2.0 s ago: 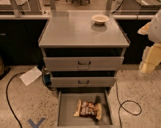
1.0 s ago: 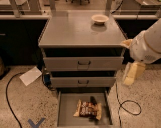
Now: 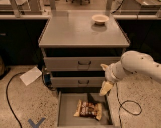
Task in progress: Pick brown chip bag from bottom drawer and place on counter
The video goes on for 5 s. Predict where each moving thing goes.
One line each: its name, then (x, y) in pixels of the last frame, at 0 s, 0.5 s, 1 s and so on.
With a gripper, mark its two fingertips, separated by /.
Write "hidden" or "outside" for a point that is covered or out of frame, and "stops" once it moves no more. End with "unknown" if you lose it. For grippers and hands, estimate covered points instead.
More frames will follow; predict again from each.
robot gripper with yellow fingers: (101, 65)/(102, 95) (99, 68)/(99, 98) (97, 71)/(97, 101) (94, 81)/(94, 107) (95, 90)/(94, 115) (97, 93)/(93, 117) (97, 95)/(90, 117) (96, 97)/(88, 118) (96, 98)/(87, 119) (96, 100)/(87, 120) (96, 102)/(88, 120)

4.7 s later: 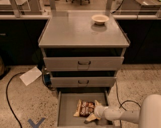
brown chip bag: (88, 110) (88, 109) (88, 109) (87, 110) (88, 110) (86, 104) (85, 98) (84, 91) (86, 83) (87, 75) (90, 65)
robot gripper with yellow fingers: (96, 101)/(87, 120) (96, 103)/(88, 120) (96, 105)/(89, 119) (94, 107)/(89, 116) (94, 107)/(89, 115) (92, 100)/(88, 108) (91, 92)/(86, 101) (90, 85)/(86, 94) (93, 78)/(88, 87) (96, 69)/(90, 78) (100, 58)/(94, 68)

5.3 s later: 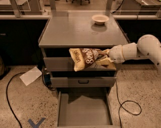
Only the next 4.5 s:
brown chip bag: (92, 59) (92, 58) (90, 51) (89, 41) (91, 26) (92, 18) (87, 24) (83, 30) stops
robot gripper with yellow fingers: (103, 52)/(96, 63) (103, 51)/(96, 62) (102, 44)/(95, 55) (102, 33)/(95, 45) (106, 19)/(98, 31) (106, 11)/(98, 23) (98, 17)/(91, 28) (92, 25)/(85, 35) stops

